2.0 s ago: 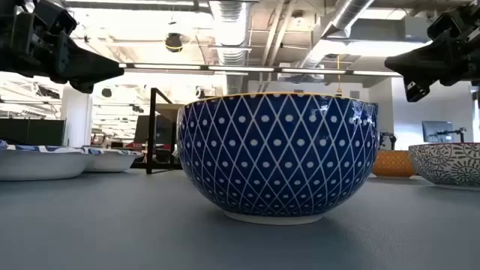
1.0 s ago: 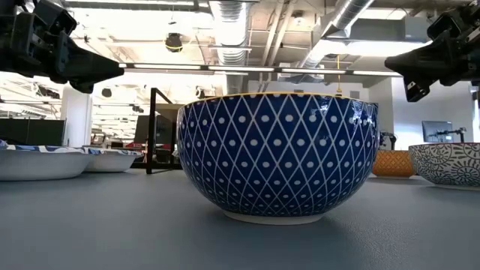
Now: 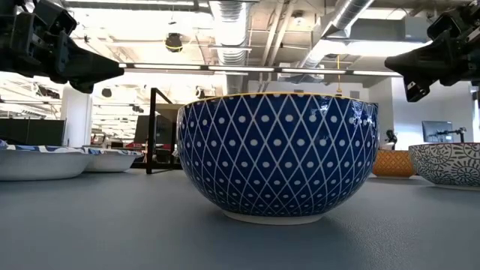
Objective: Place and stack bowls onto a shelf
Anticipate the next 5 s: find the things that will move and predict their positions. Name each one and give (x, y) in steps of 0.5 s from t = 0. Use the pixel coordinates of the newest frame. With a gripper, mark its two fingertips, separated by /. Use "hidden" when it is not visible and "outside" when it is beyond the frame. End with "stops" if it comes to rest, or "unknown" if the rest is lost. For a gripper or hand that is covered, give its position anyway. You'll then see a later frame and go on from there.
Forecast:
white paper bowl with blue patterned rim: (99, 160) (99, 160) (99, 160) (99, 160) (99, 160) (99, 160) (99, 160) (99, 160) (99, 160) (99, 160) (98, 150)
robot's left gripper: (122, 70)/(117, 66) (125, 74)/(124, 68) (124, 84)/(125, 75) (125, 104)/(128, 94) (137, 96)/(142, 85) (141, 94)/(151, 85) (127, 118)/(139, 115) (107, 140)/(120, 140) (105, 137)/(116, 139) (97, 151)/(106, 156) (92, 160)/(97, 164)
robot's right gripper: (389, 63)/(386, 65) (389, 63)/(386, 65) (386, 64)/(384, 66) (376, 74)/(377, 77) (373, 66)/(373, 69) (359, 61)/(360, 65) (337, 41)/(338, 44) (322, 54)/(323, 58) (320, 65)/(326, 78) stops

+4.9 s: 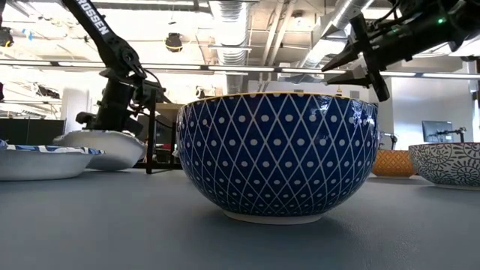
white paper bowl with blue patterned rim: (99, 150) (96, 149) (90, 152) (101, 99) (171, 39) (191, 67) (208, 90) stops
white paper bowl with blue patterned rim: hidden hidden hidden hidden hidden hidden hidden hidden hidden (214, 139) (220, 54)
robot's left gripper: (93, 159)/(99, 165) (92, 161)/(93, 162) (81, 149)/(82, 150) (100, 88)/(100, 89) (163, 27)/(164, 27) (194, 77)/(195, 77) (185, 93)/(190, 93) (191, 52)/(200, 49) (199, 62)/(204, 57) (187, 75)/(193, 76) (201, 30)/(205, 17)
robot's right gripper: (321, 68)/(326, 80) (322, 70)/(327, 82) (322, 68)/(327, 81) (324, 66)/(329, 80) (324, 68)/(329, 82) (324, 68)/(329, 82) (326, 94)/(332, 106) (295, 125)/(310, 141) (262, 155)/(279, 168) (259, 139)/(259, 140) (263, 52)/(263, 53)

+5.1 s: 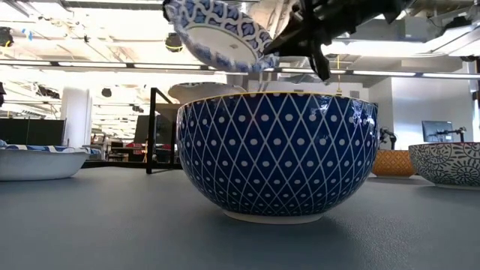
white paper bowl with blue patterned rim: (222, 35) (231, 57) (229, 43) (218, 37) (213, 63) (209, 78) (206, 87) stops
robot's left gripper: (209, 22)/(212, 8) (216, 21)/(222, 9) (222, 38)/(223, 34) (215, 32)/(215, 32) (208, 69)/(208, 69) (201, 85)/(202, 85) (187, 79)/(194, 78) (197, 89)/(201, 88) (195, 72)/(201, 70) (170, 48)/(176, 43) (111, 59)/(116, 51)
robot's right gripper: (265, 51)/(265, 52) (270, 65)/(270, 66) (269, 56)/(270, 57) (282, 26)/(286, 38) (299, 44)/(305, 55) (299, 41)/(306, 53) (299, 41)/(306, 53) (298, 37)/(305, 50) (299, 48)/(306, 60) (257, 30)/(261, 46) (240, 46)/(240, 62)

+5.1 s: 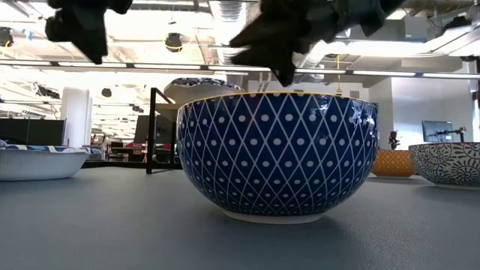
white paper bowl with blue patterned rim: (30, 163) (30, 163) (30, 163) (30, 163) (31, 157) (30, 149) (25, 150) (17, 155) (20, 154) (43, 138) (91, 74)
robot's left gripper: (102, 64)/(106, 57) (79, 98)/(75, 92) (38, 120)/(29, 117) (41, 116)/(32, 113) (64, 131)/(58, 131) (50, 170)/(44, 175) (55, 156)/(55, 156) (78, 94)/(78, 94) (63, 148)/(56, 151) (46, 172)/(43, 174) (95, 80)/(95, 80)
robot's right gripper: (230, 40)/(231, 58) (177, 44)/(189, 59) (146, 96)/(160, 112) (102, 113)/(116, 129) (176, 47)/(190, 61) outside/(232, 9) (193, 31)/(209, 46) (185, 40)/(201, 55) (178, 34)/(193, 50) (177, 31)/(192, 48) (180, 26)/(194, 43)

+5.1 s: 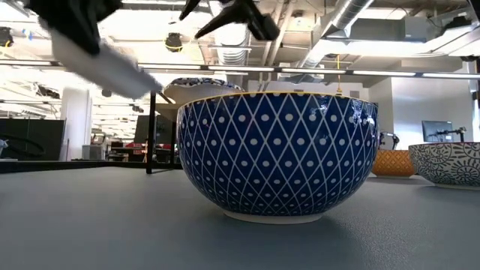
white paper bowl with blue patterned rim: (101, 62) (159, 4) (185, 39) (211, 74) (209, 86) stops
robot's left gripper: (98, 54)/(98, 54) outside (204, 34)/(204, 34) (218, 66)/(218, 66) (208, 44)/(209, 42) (154, 55)/(160, 45) (112, 60)/(119, 48) (86, 69)/(95, 59) (64, 83)/(72, 74) (10, 92)/outside outside
robot's right gripper: (184, 16)/(199, 34) outside outside outside/(296, 4) (271, 22)/(282, 29) (230, 57)/(237, 61) (200, 87)/(206, 90) (203, 95)/(209, 97) (203, 97)/(209, 100) (213, 21)/(218, 27) outside

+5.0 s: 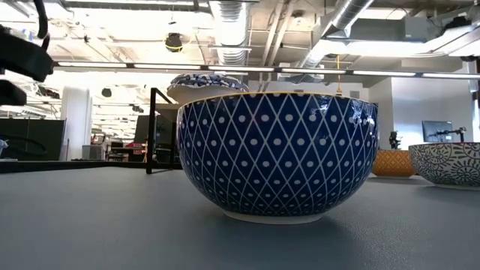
white paper bowl with blue patterned rim: (0, 149) (42, 126) (99, 89) (149, 65) (199, 40) (203, 45) (207, 50) (210, 65) (209, 79) stops
robot's left gripper: outside outside (126, 70)/(126, 70) (159, 46)/(159, 46) (164, 54)/(165, 40) (187, 40)/(188, 40) (188, 51)/(188, 51) (187, 77)/(189, 76) (183, 66)/(191, 61) (208, 70)/(214, 67) (200, 105)/(205, 104)
robot's right gripper: outside (241, 24)/(248, 39) (203, 31)/(216, 68) (205, 65)/(211, 76) (252, 46)/(252, 47) (260, 4)/(263, 15) outside/(281, 0) outside/(297, 4) outside/(304, 9) outside/(305, 15) outside/(309, 10)

